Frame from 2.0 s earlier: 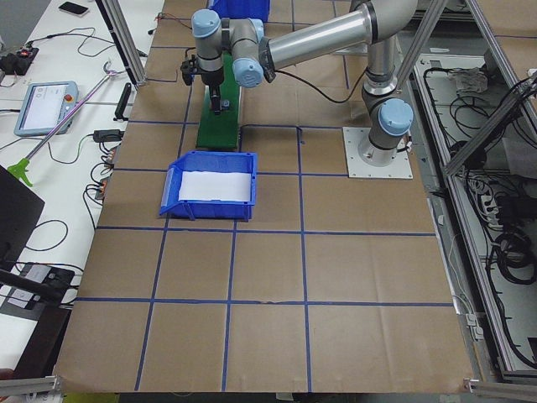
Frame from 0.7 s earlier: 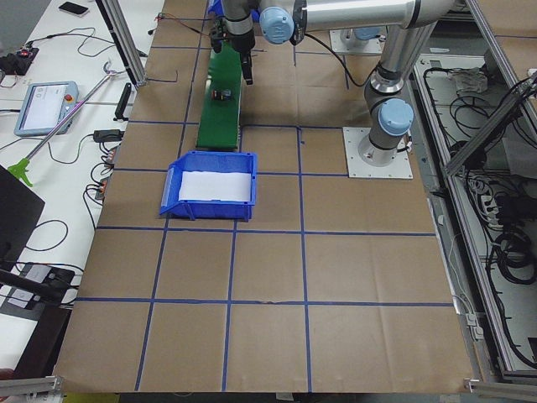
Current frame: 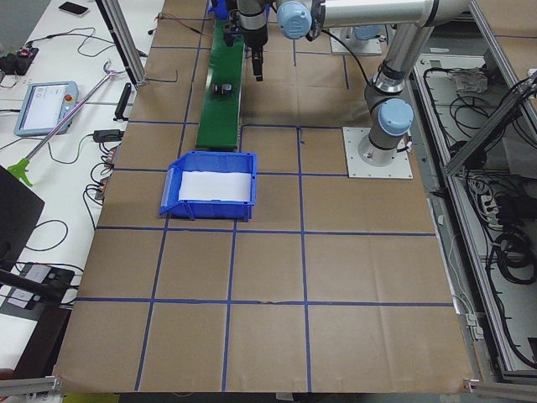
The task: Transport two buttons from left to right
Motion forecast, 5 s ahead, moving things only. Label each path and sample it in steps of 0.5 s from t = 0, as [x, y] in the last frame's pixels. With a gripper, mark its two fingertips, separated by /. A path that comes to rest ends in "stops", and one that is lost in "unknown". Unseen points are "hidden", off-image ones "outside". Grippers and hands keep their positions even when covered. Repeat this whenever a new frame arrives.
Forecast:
red and black push button: [222, 89] [223, 85] [223, 81] [223, 78] [224, 74] [224, 70] [225, 66] [225, 63] [225, 60] [226, 57] [226, 53]
robot's right gripper: [233, 38]/[235, 28] [233, 35]/[234, 30] [233, 1]/outside outside outside [253, 1]/outside [254, 5]/[253, 2] [253, 3]/outside outside outside outside

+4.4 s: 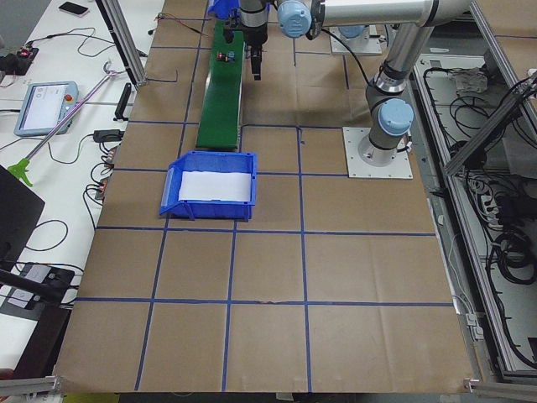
red and black push button: [226, 57] [226, 54] [226, 50] [227, 47] [227, 44] [227, 41] [228, 38] hidden hidden hidden hidden
robot's right gripper: outside outside [232, 7]/outside [229, 21]/[230, 10] [226, 33]/[228, 22] [229, 38]/[230, 27] [232, 43]/[233, 32] [232, 41]/[232, 34] [228, 16]/[229, 10] outside outside

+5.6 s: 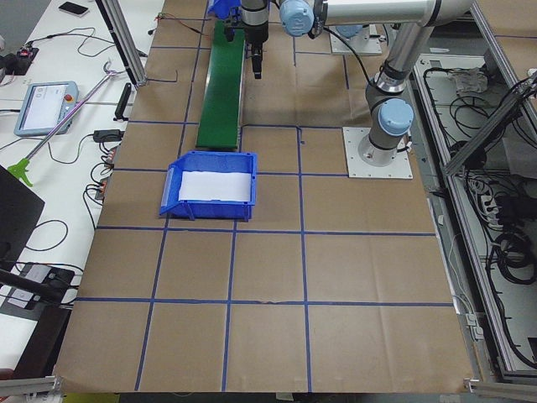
robot's right gripper: outside [233, 1]/outside [234, 3]/outside [233, 1]/outside outside outside outside outside stops

